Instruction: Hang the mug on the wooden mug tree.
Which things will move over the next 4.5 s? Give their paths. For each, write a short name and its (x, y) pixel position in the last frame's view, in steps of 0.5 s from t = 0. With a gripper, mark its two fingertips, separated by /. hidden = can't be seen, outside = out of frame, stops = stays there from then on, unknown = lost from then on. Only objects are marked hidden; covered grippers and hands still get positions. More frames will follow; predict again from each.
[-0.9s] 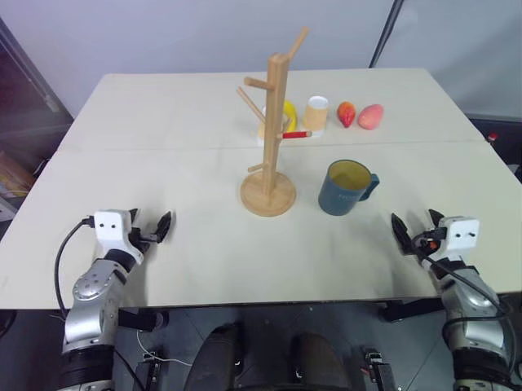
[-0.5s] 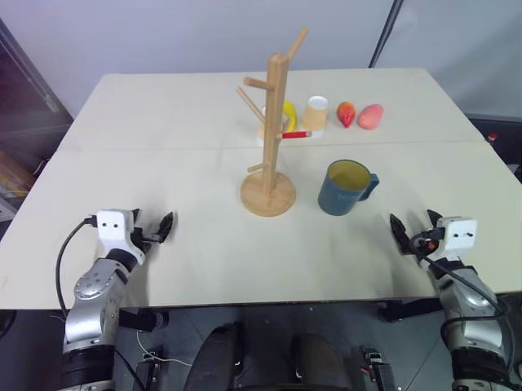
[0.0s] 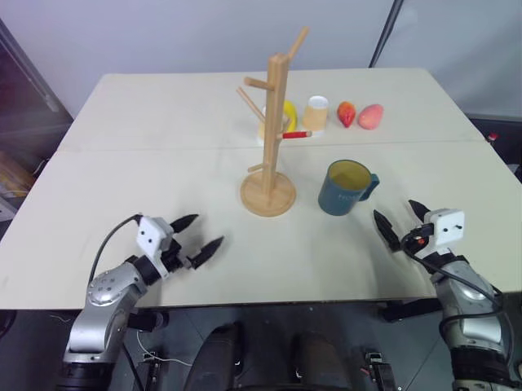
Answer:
teal mug with yellow interior: (346, 187) (346, 187) (343, 186) (339, 188) (337, 202) (320, 173) (304, 161) (295, 163) (294, 166) (294, 169)
left gripper: (198, 215)/(223, 237) (225, 223)/(246, 254) (230, 227)/(250, 260) (231, 226)/(251, 259) (230, 221)/(250, 254) (212, 185)/(235, 217) (210, 177)/(233, 208) (209, 176)/(234, 207) (208, 174)/(234, 204) (207, 171)/(233, 200)
right gripper: (374, 209)/(409, 200) (366, 193)/(400, 180) (359, 188)/(388, 172) (355, 188)/(375, 174) (356, 191)/(360, 186) (338, 148)/(342, 142) (318, 133)/(322, 127) (310, 134)/(314, 125) (325, 125)/(338, 104) (341, 116)/(362, 84)

